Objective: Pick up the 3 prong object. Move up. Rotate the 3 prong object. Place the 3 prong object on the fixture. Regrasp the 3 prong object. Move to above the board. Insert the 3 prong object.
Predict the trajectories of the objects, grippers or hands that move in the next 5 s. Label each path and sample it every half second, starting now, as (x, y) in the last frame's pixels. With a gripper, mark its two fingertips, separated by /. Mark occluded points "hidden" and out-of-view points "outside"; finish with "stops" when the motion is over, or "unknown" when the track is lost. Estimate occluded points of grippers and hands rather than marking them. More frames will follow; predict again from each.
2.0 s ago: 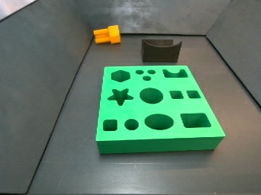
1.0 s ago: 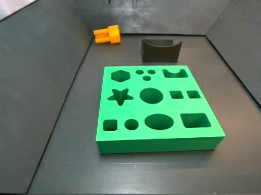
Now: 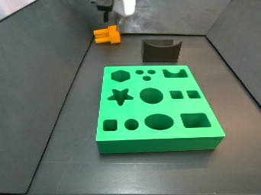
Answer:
orange three-prong object: (108, 35) (108, 36) (108, 36) (108, 36) (109, 36) (109, 35) (110, 29) (110, 24) (109, 19) (109, 17) (110, 17)
gripper: (120, 31)/(107, 23) (116, 41)/(109, 32) (115, 41)/(110, 32) (119, 44)/(115, 35) (116, 43)/(114, 39) (117, 42)/(115, 38) (117, 42)/(115, 38) (118, 31)/(116, 28) (119, 27)/(117, 24) (117, 26)/(117, 22) (115, 26)/(119, 23)

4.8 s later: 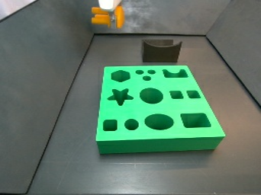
orange three-prong object: (109, 17) (112, 17) (115, 16) (115, 16) (116, 16) (116, 27) (116, 39) (117, 41) stops
gripper: (116, 26)/(118, 23) (114, 26)/(120, 23) (113, 26)/(121, 23) (112, 25)/(122, 24) (112, 24)/(122, 24) (112, 34)/(122, 34) (113, 46)/(122, 46) (107, 42)/(129, 41) (106, 27)/(129, 26) (105, 22)/(128, 20) (106, 25)/(126, 20)

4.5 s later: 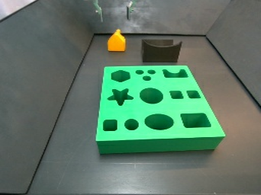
gripper: (105, 22)/(128, 20) (106, 25)/(126, 20) (109, 26)/(123, 19) (113, 27)/(120, 18) (117, 27)/(116, 18) (121, 27)/(112, 19) (125, 26)/(109, 19) (127, 24)/(106, 21) (128, 23)/(105, 22) (128, 30)/(105, 29) (127, 42)/(106, 41)

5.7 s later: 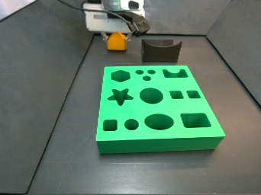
orange three-prong object: (117, 40) (116, 27) (116, 13) (117, 5) (122, 1) (134, 1) (147, 2) (154, 2) (161, 2) (164, 9) (163, 22)
gripper: (123, 48)/(113, 48) (122, 36)/(112, 36) (123, 23)/(112, 23) (122, 5)/(111, 5) (130, 3)/(118, 4) (142, 7)/(130, 8) (156, 9)/(143, 10) (167, 5)/(154, 7) (173, 5)/(160, 6) (173, 5)/(160, 6) (170, 22)/(158, 22)

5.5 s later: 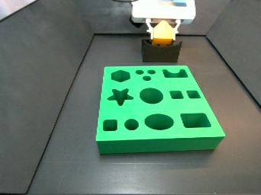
gripper: (169, 41)/(158, 41) (170, 42)/(159, 42) (179, 37)/(153, 37) (184, 14)/(156, 15) (189, 0)/outside (188, 1)/outside (186, 2)/outside outside outside outside (180, 2)/(152, 1)

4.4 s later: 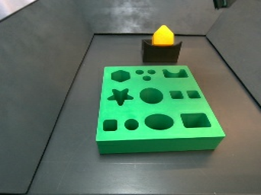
orange three-prong object: (163, 39) (163, 39) (163, 39) (163, 39) (163, 38) (165, 26) (169, 7) hidden hidden hidden hidden
gripper: outside outside (175, 19)/(149, 19) (173, 36)/(149, 36) (168, 44)/(154, 44) (171, 30)/(159, 30) (176, 8)/(163, 7) outside outside outside outside

